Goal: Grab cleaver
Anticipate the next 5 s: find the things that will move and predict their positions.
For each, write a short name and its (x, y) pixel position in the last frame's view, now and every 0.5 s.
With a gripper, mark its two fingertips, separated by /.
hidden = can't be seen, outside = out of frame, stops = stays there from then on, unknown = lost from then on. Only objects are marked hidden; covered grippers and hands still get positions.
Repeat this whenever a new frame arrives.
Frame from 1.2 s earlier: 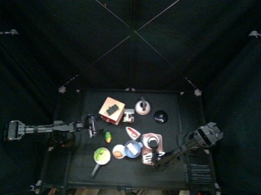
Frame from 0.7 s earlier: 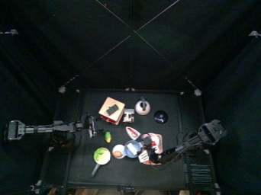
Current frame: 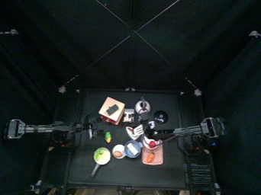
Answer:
robot's left gripper: (104, 122)/(105, 131) (106, 115)/(109, 122) (116, 113)/(119, 120) (118, 112)/(121, 120) (116, 112)/(121, 121) (112, 111)/(120, 117) (111, 113)/(119, 119) (112, 113)/(119, 119) (115, 114)/(123, 119) (119, 114)/(127, 119) (119, 112)/(127, 116)
robot's right gripper: (133, 126)/(140, 123) (139, 118)/(147, 114) (142, 114)/(149, 110) (145, 114)/(152, 110) (148, 114)/(155, 111) (149, 115)/(155, 111) (148, 114)/(154, 111) (148, 115)/(154, 112) (145, 113)/(148, 112) (141, 113)/(144, 111) (140, 113)/(143, 111)

